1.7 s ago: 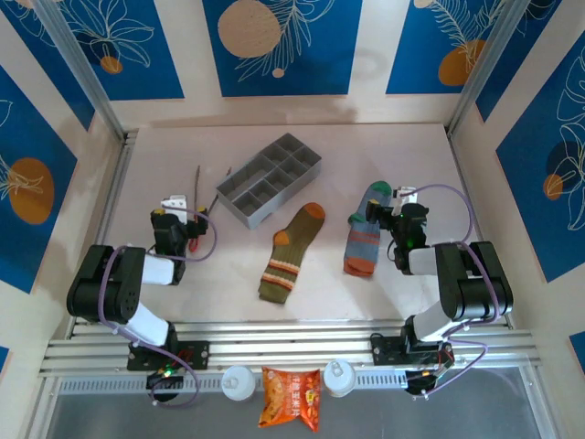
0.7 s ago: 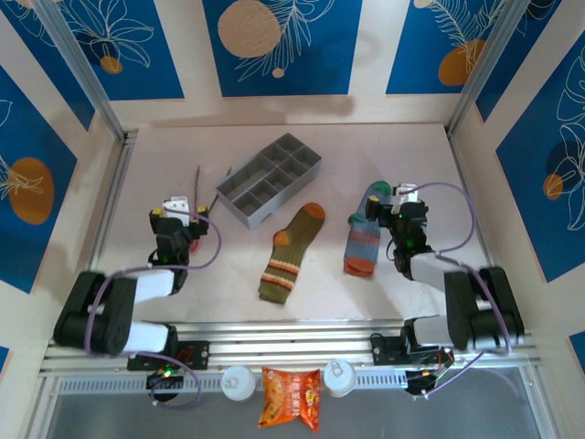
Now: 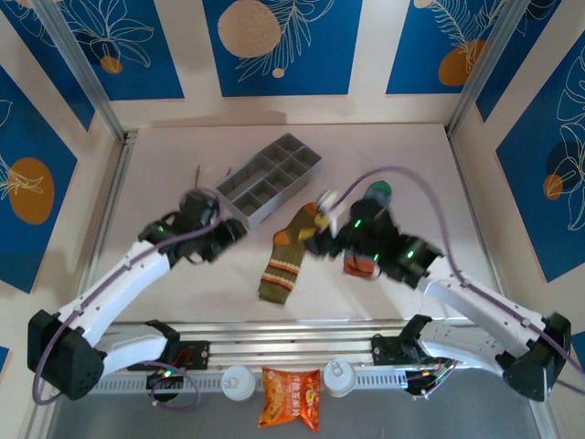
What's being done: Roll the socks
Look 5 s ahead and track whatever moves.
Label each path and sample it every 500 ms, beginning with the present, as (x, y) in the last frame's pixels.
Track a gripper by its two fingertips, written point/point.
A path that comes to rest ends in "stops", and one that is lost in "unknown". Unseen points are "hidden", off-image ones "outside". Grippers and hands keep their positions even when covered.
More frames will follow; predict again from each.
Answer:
olive green sock with orange toe: (291, 252) (291, 252) (291, 252) (291, 253) (295, 253) (305, 249) (309, 248) (293, 250) (285, 252) stops
robot's left gripper: (224, 246)/(241, 232) (249, 290)/(258, 279) (254, 291)/(262, 281) (256, 293)/(264, 282) (266, 300)/(275, 284) (268, 305)/(278, 285) (281, 300)/(289, 282) (277, 298)/(279, 296) (271, 304)/(272, 302) stops
robot's right gripper: (304, 232)/(319, 217) (285, 310)/(286, 292) (281, 306)/(281, 291) (281, 295)/(281, 295) (291, 297)/(291, 296) (297, 291)/(297, 291) (299, 291)/(299, 291) (292, 292)/(292, 292) (286, 299)/(286, 299) (291, 310)/(296, 300) (287, 305)/(292, 291)

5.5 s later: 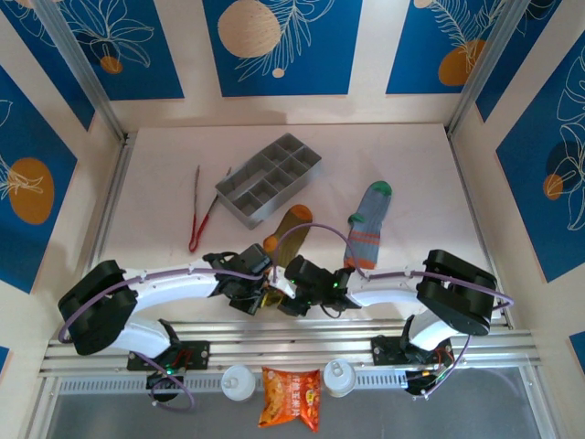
robot's left gripper: (263, 301)/(263, 301) (265, 299)/(265, 298) (259, 299)/(259, 299) (259, 298)/(259, 297) (259, 296)/(259, 296) (252, 297)/(259, 274) (259, 292)/(265, 268) (262, 288)/(267, 271) (261, 283)/(265, 271) (259, 285)/(261, 279) (260, 284)/(261, 281)
robot's right gripper: (282, 302)/(286, 291) (289, 304)/(298, 286) (283, 308)/(290, 288) (271, 304)/(276, 289) (270, 298)/(272, 293) (274, 293)/(274, 292) (271, 290)/(271, 289) (273, 288)/(273, 288) (274, 288)/(275, 287) (275, 287)/(275, 286) (281, 291)/(285, 285)

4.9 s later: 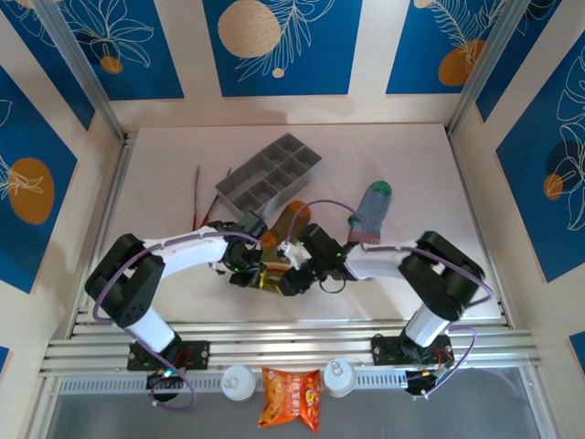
robot's left gripper: (260, 284)/(261, 281) (260, 283)/(261, 281) (260, 283)/(261, 282) (261, 282)/(261, 281) (261, 282)/(262, 281) (258, 280)/(264, 267) (250, 273)/(258, 258) (251, 277)/(259, 264) (257, 277)/(265, 265) (260, 274)/(260, 273) (261, 275)/(261, 274)
robot's right gripper: (278, 289)/(282, 285) (279, 301)/(281, 288) (277, 294)/(277, 282) (278, 284)/(282, 275) (280, 279)/(287, 272) (281, 276)/(281, 276) (281, 274)/(281, 274) (281, 274)/(281, 274) (281, 273)/(281, 273) (280, 274)/(281, 274) (287, 279)/(295, 272)

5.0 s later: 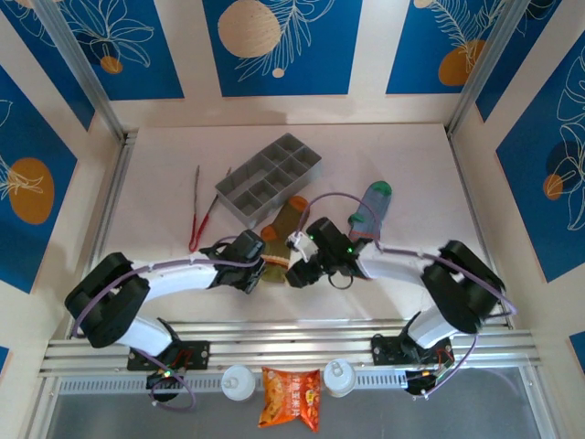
olive green sock with orange toe: (282, 238) (282, 239) (284, 240) (286, 241) (291, 246) (293, 250) (293, 250) (294, 249) (295, 248) (298, 247) (301, 245)
robot's left gripper: (261, 275)/(261, 274) (263, 277)/(264, 276) (264, 279)/(265, 278) (263, 279)/(263, 277) (258, 282)/(266, 265) (248, 289)/(259, 270) (251, 272)/(259, 259) (259, 276)/(265, 268) (259, 281)/(270, 268) (268, 274)/(269, 274) (274, 276)/(275, 275)
robot's right gripper: (287, 278)/(295, 272) (278, 293)/(282, 273) (273, 284)/(275, 274) (273, 282)/(273, 282) (268, 284)/(268, 284) (274, 278)/(274, 278) (273, 278)/(273, 278) (276, 277)/(276, 277) (277, 276)/(277, 276) (278, 277)/(278, 277) (285, 278)/(291, 271)

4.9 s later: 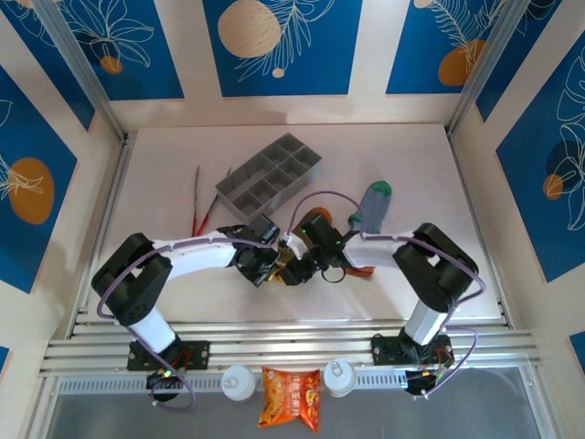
olive green sock with orange toe: (301, 245) (301, 245) (301, 246) (300, 246) (300, 246) (300, 246) (300, 246) (300, 245) (300, 245) (296, 250) (292, 256)
robot's left gripper: (273, 276)/(274, 275) (275, 277)/(275, 276) (275, 277)/(275, 276) (270, 275)/(270, 274) (257, 284)/(271, 266) (254, 278)/(269, 258) (262, 276)/(273, 261) (265, 276)/(274, 263) (277, 265)/(277, 265) (263, 283)/(264, 282) (265, 291)/(266, 290)
robot's right gripper: (282, 278)/(287, 273) (289, 288)/(299, 271) (285, 282)/(289, 271) (283, 280)/(284, 279) (281, 277)/(282, 276) (280, 274)/(281, 273) (285, 271)/(286, 271) (284, 271)/(285, 271) (284, 272)/(284, 272) (273, 286)/(276, 284) (287, 294)/(293, 281)

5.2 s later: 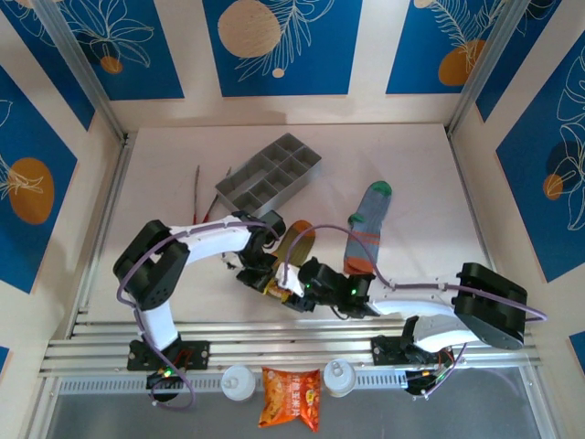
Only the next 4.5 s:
robot's left gripper: (265, 291)/(266, 290) (265, 291)/(266, 290) (265, 290)/(266, 289) (263, 286)/(264, 285) (259, 286)/(262, 280) (250, 277)/(264, 255) (249, 273)/(261, 258) (258, 273)/(268, 262) (262, 278)/(272, 268) (266, 274)/(267, 273)
robot's right gripper: (285, 295)/(292, 277) (279, 297)/(282, 280) (276, 294)/(278, 286) (274, 293)/(274, 291) (274, 287)/(275, 286) (272, 283)/(272, 283) (274, 282)/(274, 282) (277, 280)/(277, 280) stops

